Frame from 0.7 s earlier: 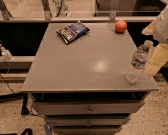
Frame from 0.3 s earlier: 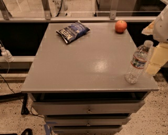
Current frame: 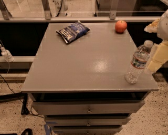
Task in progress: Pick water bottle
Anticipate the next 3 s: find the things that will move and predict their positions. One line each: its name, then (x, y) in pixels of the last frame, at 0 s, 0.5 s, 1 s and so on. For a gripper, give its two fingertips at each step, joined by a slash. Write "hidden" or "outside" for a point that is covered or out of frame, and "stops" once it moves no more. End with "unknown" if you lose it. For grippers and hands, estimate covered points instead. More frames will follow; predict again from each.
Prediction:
clear plastic water bottle: (139, 62) (139, 62) (138, 62) (138, 62) (133, 61) (126, 56) (119, 45)
robot gripper: (145, 30)/(147, 72) (152, 30)/(151, 69) (148, 36)/(145, 70) (139, 45)/(136, 73) (132, 50)/(129, 69) (125, 48)/(123, 60) (118, 37)/(115, 49)

